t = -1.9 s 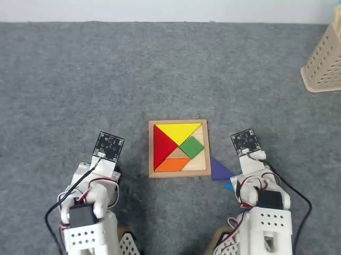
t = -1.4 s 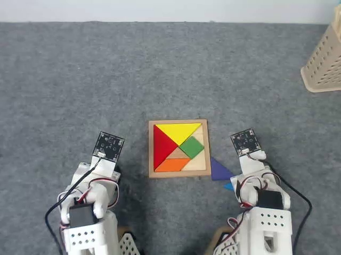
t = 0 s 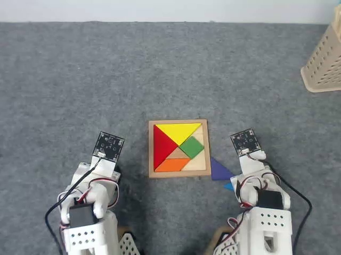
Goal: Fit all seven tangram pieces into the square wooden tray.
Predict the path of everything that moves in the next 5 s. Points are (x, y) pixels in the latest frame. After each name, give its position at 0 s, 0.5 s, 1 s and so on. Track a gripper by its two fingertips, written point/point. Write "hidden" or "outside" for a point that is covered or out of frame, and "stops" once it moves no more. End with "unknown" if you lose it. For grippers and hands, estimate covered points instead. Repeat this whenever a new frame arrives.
purple triangle piece: (221, 171) (221, 171) (221, 171) (221, 171) (221, 171) (221, 171) hidden hidden hidden (229, 140) (218, 146)
right gripper: (242, 173)/(247, 171) (242, 173)/(247, 171) (242, 173)/(247, 171) (242, 173)/(247, 171) (242, 173)/(247, 171) (242, 173)/(247, 171) (229, 175)/(238, 168) (215, 177)/(228, 164) (216, 170)/(228, 159) (222, 143)/(233, 137) (214, 141)/(224, 138)

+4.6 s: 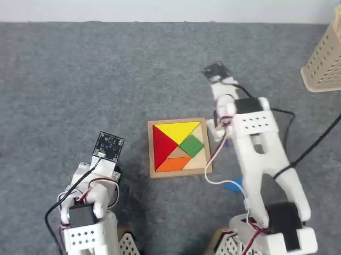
purple triangle piece: (229, 140) (215, 147) (202, 154) (199, 155) (208, 155) (217, 158) (217, 158) hidden hidden hidden hidden
right gripper: (224, 137)/(234, 132) (212, 142)/(221, 139) (200, 147)/(207, 146) (197, 145)/(204, 146) (199, 136)/(208, 135) (207, 138)/(219, 133) (219, 158)/(232, 149) (216, 162)/(228, 152) (212, 166)/(225, 155) (213, 169)/(226, 157) (218, 172)/(230, 159)

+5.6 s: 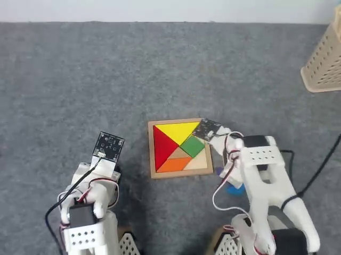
purple triangle piece: (225, 168) (224, 167) (222, 165) (222, 165) hidden hidden (204, 159) hidden hidden (190, 163) (192, 163)
right gripper: (224, 175)/(234, 161) (224, 175)/(233, 160) (221, 171)/(229, 157) (222, 175)/(229, 160) (220, 175)/(226, 160) (220, 172)/(225, 159) (209, 167)/(213, 154) (196, 168)/(199, 155) (189, 169)/(190, 156) (188, 168)/(189, 154) (190, 163)/(193, 151)

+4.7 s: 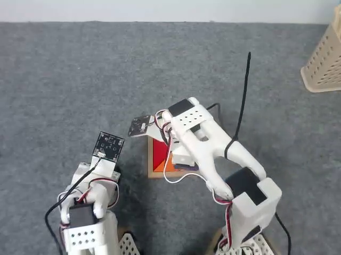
small blue triangle piece: hidden hidden (236, 189) (236, 189) (236, 189) (236, 188) (241, 176) (242, 177) stops
right gripper: (188, 167)/(189, 154) (190, 161)/(196, 149) (193, 154)/(203, 144) (226, 178)/(235, 164) (236, 193)/(242, 178) (235, 190)/(244, 179) (239, 170)/(249, 162) (239, 178)/(245, 165) (240, 186)/(242, 172) (239, 176)/(245, 166) (240, 172)/(245, 161)

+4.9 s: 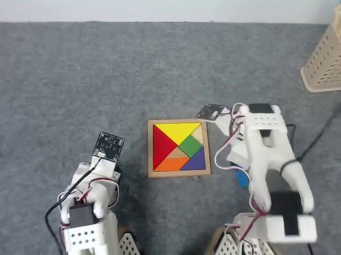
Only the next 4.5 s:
small blue triangle piece: (244, 178) (244, 176) (248, 170) (224, 142) (211, 135) (203, 134) (198, 134) stops
right gripper: (239, 170)/(245, 159) (244, 182)/(246, 171) (243, 172)/(248, 164) (218, 141)/(226, 136) (205, 133)/(214, 129) (196, 133)/(206, 128) (190, 133)/(202, 128) (193, 129)/(206, 125) (228, 147)/(240, 146) (244, 170)/(254, 169)

